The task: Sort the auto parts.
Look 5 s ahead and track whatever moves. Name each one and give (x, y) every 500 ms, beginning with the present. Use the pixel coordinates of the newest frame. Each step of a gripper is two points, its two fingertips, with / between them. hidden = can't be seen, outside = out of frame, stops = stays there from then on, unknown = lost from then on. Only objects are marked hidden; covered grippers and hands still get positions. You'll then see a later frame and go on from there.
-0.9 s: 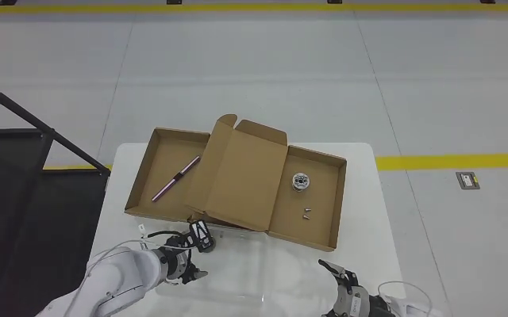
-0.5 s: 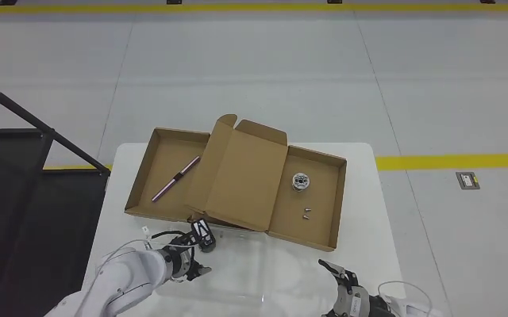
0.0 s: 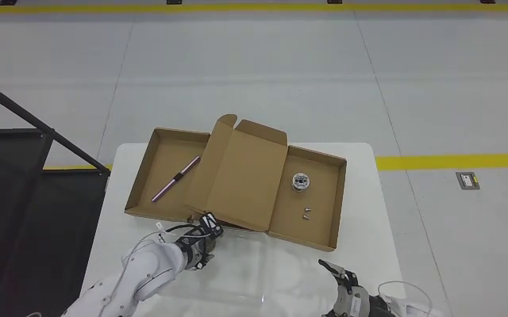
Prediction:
round metal flanged hub: (206, 244) (206, 244) (207, 243) (208, 245) (201, 240) (178, 222) (154, 183) (149, 175) (157, 168) (163, 167) (167, 169)
robot's left gripper: (197, 232)/(215, 260) (202, 235)/(213, 251) (204, 236)/(212, 246) (207, 238)/(210, 243) (205, 240)/(209, 246) (178, 227)/(180, 234) (148, 178)/(154, 180) (147, 172)/(153, 173) (154, 165)/(159, 166) (163, 164)/(168, 165) (155, 162)/(178, 163)

